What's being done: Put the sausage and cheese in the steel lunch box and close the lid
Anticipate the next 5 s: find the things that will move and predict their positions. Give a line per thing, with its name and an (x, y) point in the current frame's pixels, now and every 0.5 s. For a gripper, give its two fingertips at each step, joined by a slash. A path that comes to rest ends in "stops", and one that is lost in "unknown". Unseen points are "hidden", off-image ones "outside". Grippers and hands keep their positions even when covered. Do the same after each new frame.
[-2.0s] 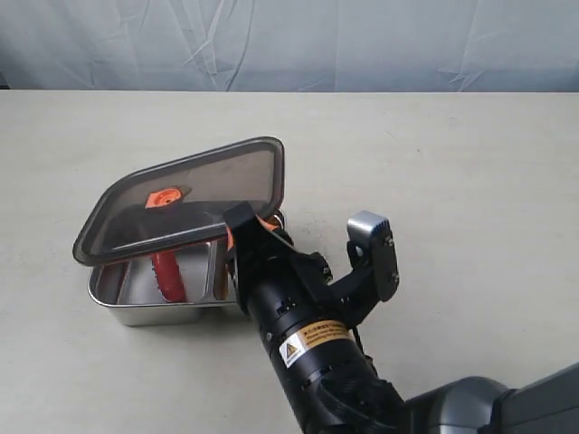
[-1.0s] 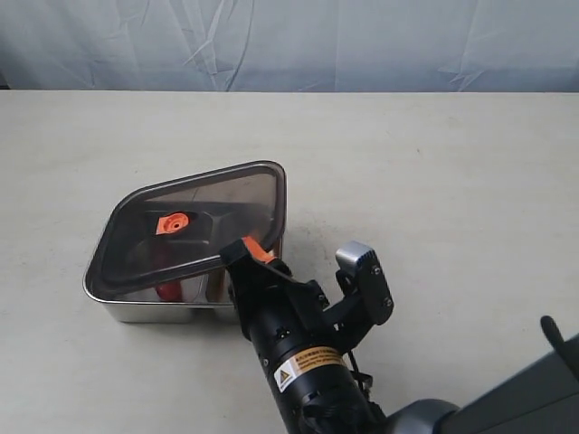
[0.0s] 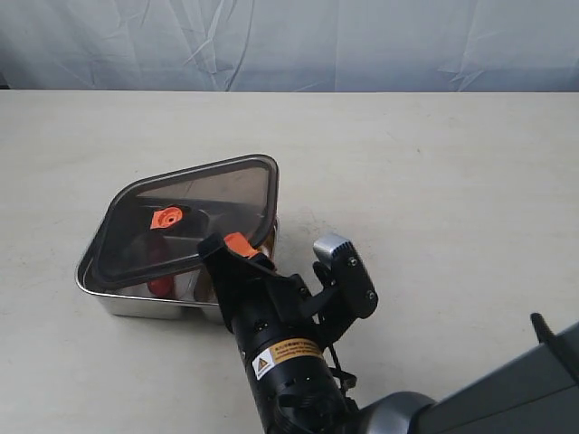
dark translucent lid with orange valve: (186, 222) (183, 220) (180, 219) (175, 223) (173, 228) (176, 229) (182, 227) (192, 225) (190, 211) (178, 208) (168, 207)
robot's right gripper: (233, 239)/(242, 249) (229, 239)/(238, 249) (223, 240)/(233, 249) (202, 244)/(227, 265) (193, 270)/(219, 292) (200, 286)/(208, 293) (212, 289)/(220, 296) (210, 289)/(215, 294) (203, 265)/(207, 270) (183, 256)/(186, 260) (170, 245)/(173, 250)

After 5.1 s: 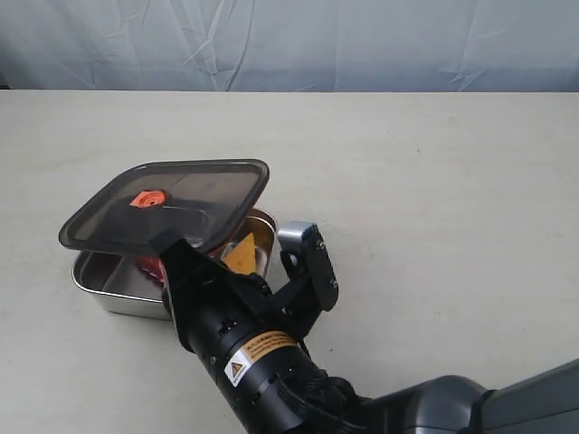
dark translucent lid with orange valve: (166, 207) (167, 221) (168, 233) (171, 240) (170, 239) (174, 246) stops
yellow cheese wedge: (242, 256) (240, 257) (240, 254) (236, 239) (234, 236) stops
robot's right gripper: (171, 254)/(175, 259) (174, 285)/(177, 290) (190, 295)/(193, 299) (204, 301)/(209, 306) (210, 301)/(215, 306) (207, 300)/(235, 321) (219, 314)/(248, 335) (247, 378)/(248, 378) (231, 339)/(231, 339) (239, 323)/(239, 323) (240, 316)/(241, 316)

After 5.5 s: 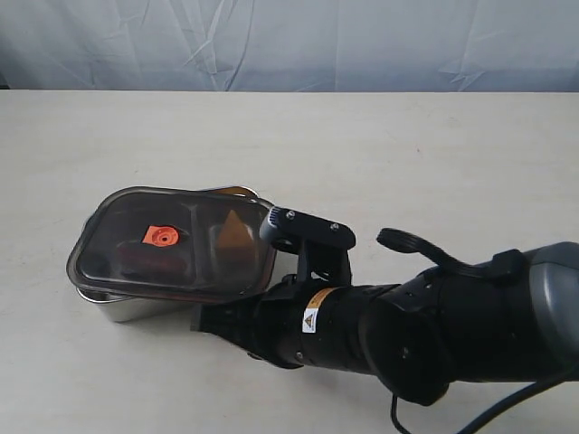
robot's left gripper: outside outside/(12, 154) (82, 128)/(122, 141) (126, 153)/(160, 165) (138, 170)/(169, 185) (129, 144)/(159, 164) (132, 167)/(160, 188) (130, 162)/(157, 184) (128, 154)/(156, 177) (124, 140)/(153, 164) (123, 139)/(152, 161)
robot's right gripper: (244, 327)/(244, 327) (256, 362)/(256, 362) (259, 365)/(259, 365) (258, 363)/(259, 363) (256, 359)/(256, 359) (260, 360)/(260, 360) (260, 357)/(260, 357) (282, 346)/(283, 346) (280, 337)/(280, 337) (254, 325)/(254, 325) (251, 331)/(251, 331)

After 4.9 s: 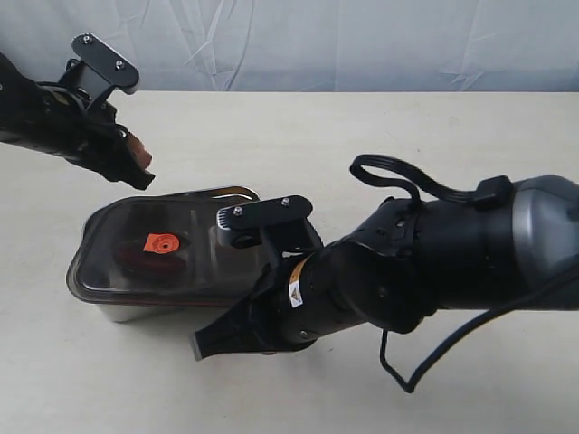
dark translucent lid with orange valve: (175, 251) (175, 248) (175, 246) stops
robot's left gripper: (123, 140)/(153, 163) (123, 141)/(152, 164) (123, 147)/(152, 170) (116, 143)/(147, 165) (101, 166)/(133, 187) (84, 140)/(119, 161) (82, 145)/(118, 167) (82, 149)/(117, 170) (82, 150)/(118, 171) (82, 162)/(116, 182) (121, 227)/(129, 232)
robot's right gripper: (251, 330)/(251, 330) (265, 307)/(265, 307) (267, 306)/(267, 306) (294, 282)/(295, 282) (289, 220)/(289, 220) (283, 217)/(283, 217) (283, 212)/(283, 212) (275, 202)/(275, 202) (274, 205)/(274, 205) (306, 212)/(307, 212) (243, 233)/(243, 233)

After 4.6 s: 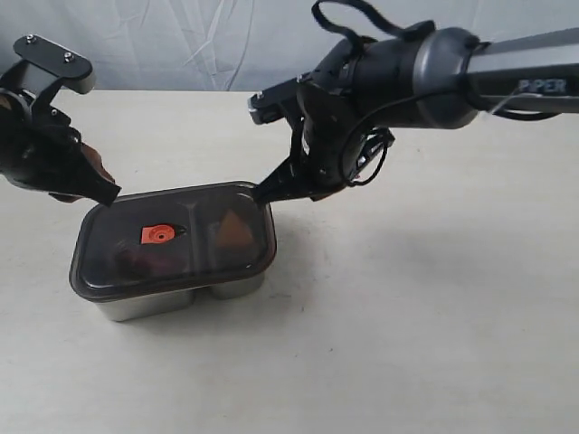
robot's left gripper: (87, 174)/(115, 189) (119, 238)/(128, 243) (99, 287)/(100, 287) (103, 299)/(104, 299) (103, 297)/(104, 298) (104, 296)/(105, 296) (100, 249)/(100, 249) (91, 232)/(91, 233) (99, 236)/(99, 236) (124, 280)/(125, 280) (128, 287)/(128, 287)
robot's right gripper: (313, 196)/(313, 196) (242, 236)/(242, 236) (237, 232)/(238, 232) (235, 232)/(235, 232) (236, 245)/(236, 245) (226, 239)/(226, 239) (240, 214)/(240, 214) (246, 278)/(246, 277) (239, 275)/(239, 275) (239, 278)/(239, 278) (242, 273)/(242, 273)

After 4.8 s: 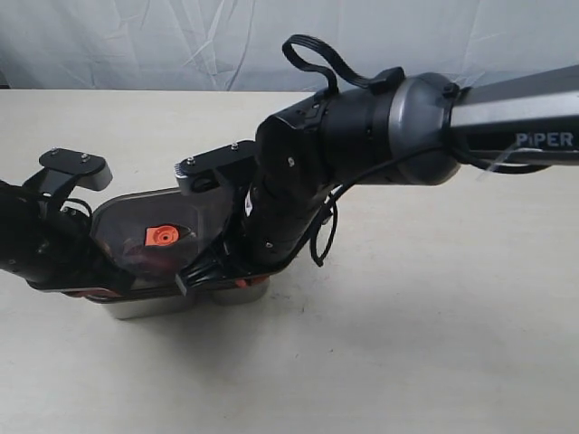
robot's left gripper: (126, 287)/(127, 288) (127, 262)/(127, 262) (123, 249)/(123, 249) (122, 272)/(122, 272) (116, 256)/(116, 256) (8, 228)/(8, 229) outside outside outside outside outside
robot's right gripper: (242, 279)/(242, 279) (234, 226)/(234, 226) (263, 187)/(263, 187) (254, 197)/(254, 197) (253, 147)/(253, 147) (364, 114)/(364, 114) (490, 294)/(490, 294) (509, 362)/(509, 362) stops

